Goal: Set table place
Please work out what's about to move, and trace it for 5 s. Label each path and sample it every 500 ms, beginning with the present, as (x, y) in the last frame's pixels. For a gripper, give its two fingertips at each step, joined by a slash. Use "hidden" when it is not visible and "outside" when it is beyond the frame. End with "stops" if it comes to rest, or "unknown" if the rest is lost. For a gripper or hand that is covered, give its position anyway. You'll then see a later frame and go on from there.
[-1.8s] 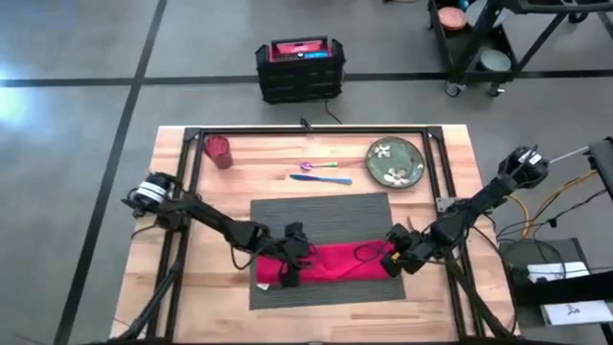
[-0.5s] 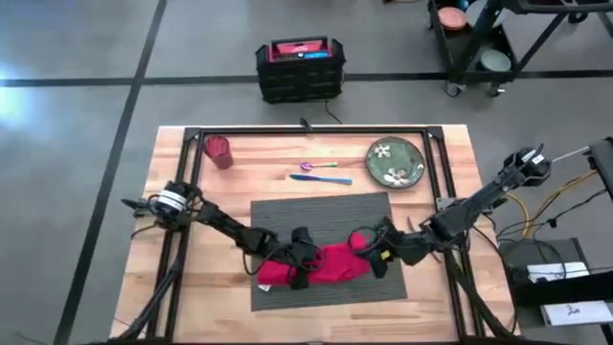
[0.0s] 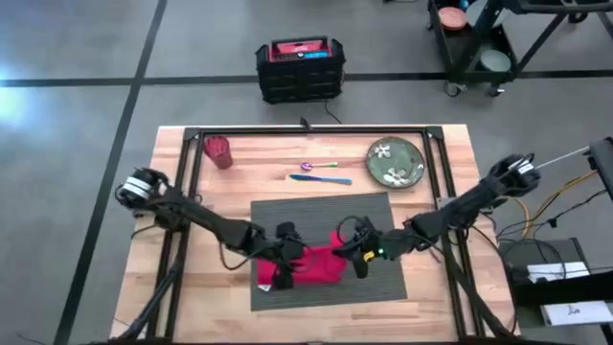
red cloth napkin: (306, 262) (297, 262) (296, 263) stops
left gripper: (295, 266)/(296, 262) (281, 267)/(282, 263) (273, 267)/(274, 263) (265, 267)/(266, 263) (258, 267)/(259, 263) (256, 265)/(257, 261) (259, 269)/(260, 264) (262, 272)/(262, 268) (264, 276)/(265, 271) (271, 262)/(272, 257) (278, 248)/(278, 243)
right gripper: (332, 253)/(331, 250) (311, 255)/(310, 252) (299, 258)/(298, 255) (286, 261)/(285, 258) (274, 265)/(273, 261) (272, 274)/(277, 262) (286, 269)/(289, 258) (301, 263)/(302, 255) (315, 258)/(314, 252) (326, 261)/(325, 256) (336, 265)/(336, 260)

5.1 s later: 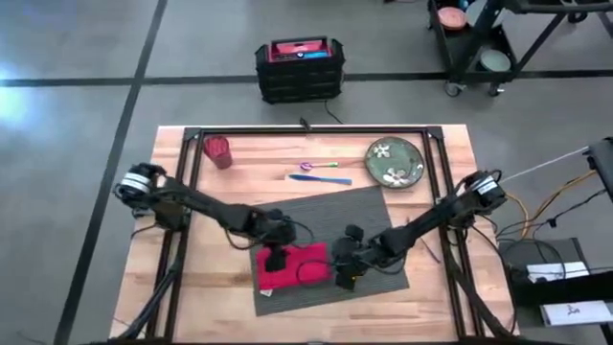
left gripper: (280, 245)/(280, 241) (284, 250)/(284, 245) (285, 256)/(285, 251) (282, 258)/(283, 254) (276, 257)/(275, 253) (269, 255)/(266, 251) (278, 267)/(274, 265) (282, 272)/(277, 269) (287, 274)/(283, 270) (303, 262)/(302, 257) (310, 248)/(312, 244)
right gripper: (338, 265)/(338, 261) (339, 265)/(339, 261) (339, 265)/(339, 261) (339, 265)/(339, 261) (339, 265)/(339, 261) (339, 265)/(339, 261) (340, 265)/(340, 260) (342, 265)/(342, 260) (349, 261)/(349, 257) (366, 256)/(365, 251) (375, 255)/(374, 250)

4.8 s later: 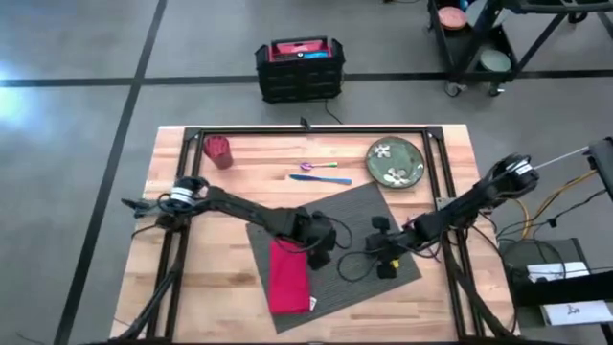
red cloth napkin: (288, 275) (285, 276) (282, 275) (280, 274) (278, 274) (273, 270) (266, 266) stops
iridescent metal fork: (423, 240) (423, 240) (423, 240) (423, 240) (423, 240) (423, 240) (423, 240) (421, 239) (414, 236) (407, 234) (403, 233)
left gripper: (313, 248)/(315, 244) (306, 248)/(308, 244) (296, 245)/(298, 242) (281, 240)/(284, 237) (267, 235)/(270, 232) (259, 228)/(262, 225) (256, 221)/(259, 217) (257, 220)/(260, 212) (262, 220)/(264, 211) (266, 220)/(268, 210) (283, 222)/(281, 211)
right gripper: (376, 255)/(375, 250) (374, 255)/(373, 250) (376, 254)/(375, 249) (381, 253)/(380, 248) (386, 252)/(385, 247) (393, 250)/(394, 243) (402, 248)/(407, 238) (415, 244)/(424, 233) (409, 239)/(416, 231) (404, 234)/(407, 229) (385, 222)/(386, 219)

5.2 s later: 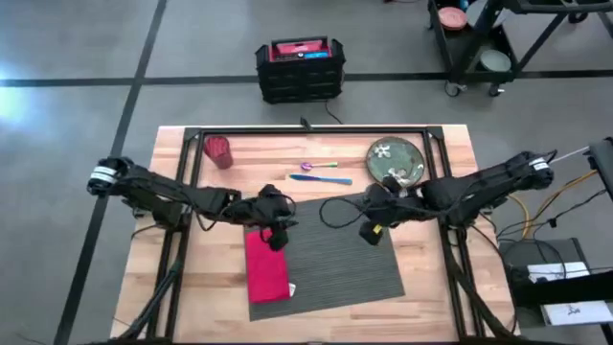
iridescent metal fork: hidden (336, 217) (312, 228) (315, 226) (317, 233) (311, 240) (308, 247) (309, 250) (308, 239) (308, 232) (305, 241)
left gripper: (298, 223)/(294, 213) (312, 230)/(312, 218) (320, 236)/(321, 219) (320, 228)/(320, 224) (318, 238)/(319, 235) (313, 251)/(314, 249) (308, 260)/(310, 257) (306, 261)/(309, 258) (306, 250)/(307, 247) (299, 238)/(301, 232) (294, 246)/(297, 234)
right gripper: (367, 213)/(368, 209) (328, 213)/(328, 209) (308, 223)/(308, 219) (312, 223)/(312, 219) (340, 228)/(338, 214) (327, 249)/(322, 231) (308, 262)/(305, 245) (308, 254)/(305, 249) (306, 241)/(304, 236) (306, 233)/(304, 229) (304, 242)/(303, 239)

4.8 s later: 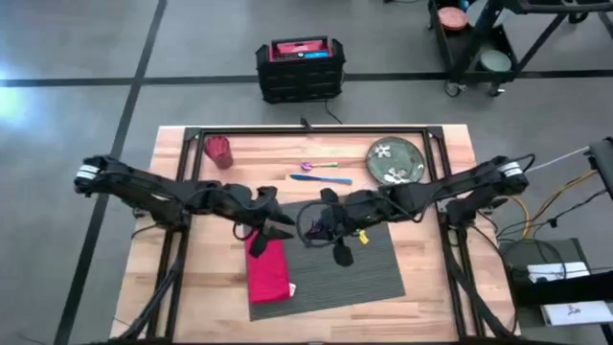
iridescent metal fork: (306, 236) (303, 248) (300, 258) (299, 257) (294, 248) hidden hidden hidden hidden (269, 263) (268, 264)
left gripper: (294, 237)/(296, 224) (293, 260)/(298, 249) (293, 277)/(300, 268) (297, 269)/(299, 265) (291, 260)/(294, 257) (275, 265)/(278, 262) (260, 270)/(263, 267) (263, 273)/(266, 271) (268, 274)/(272, 272) (269, 273)/(273, 271) (267, 268)/(271, 266)
right gripper: (306, 237)/(305, 233) (303, 251)/(301, 247) (301, 262)/(298, 259) (305, 258)/(301, 253) (324, 244)/(319, 235) (344, 240)/(341, 230) (364, 236)/(363, 224) (368, 235)/(367, 224) (370, 237)/(369, 226) (371, 238)/(370, 226) (361, 237)/(361, 225)

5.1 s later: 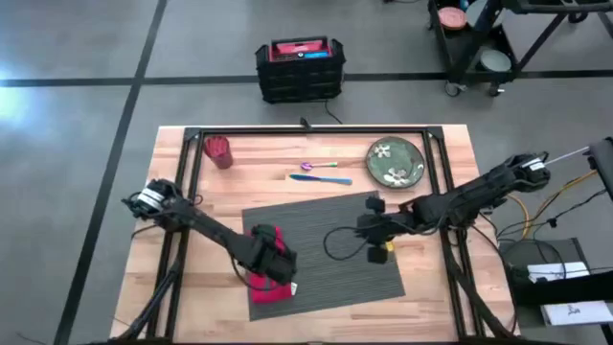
left gripper: (266, 266)/(271, 265) (265, 265)/(270, 264) (265, 265)/(270, 264) (265, 265)/(270, 264) (264, 264)/(269, 263) (263, 264)/(268, 264) (263, 264)/(269, 265) (260, 264)/(271, 266) (258, 259)/(272, 262) (256, 247)/(269, 249) (254, 236)/(265, 232)

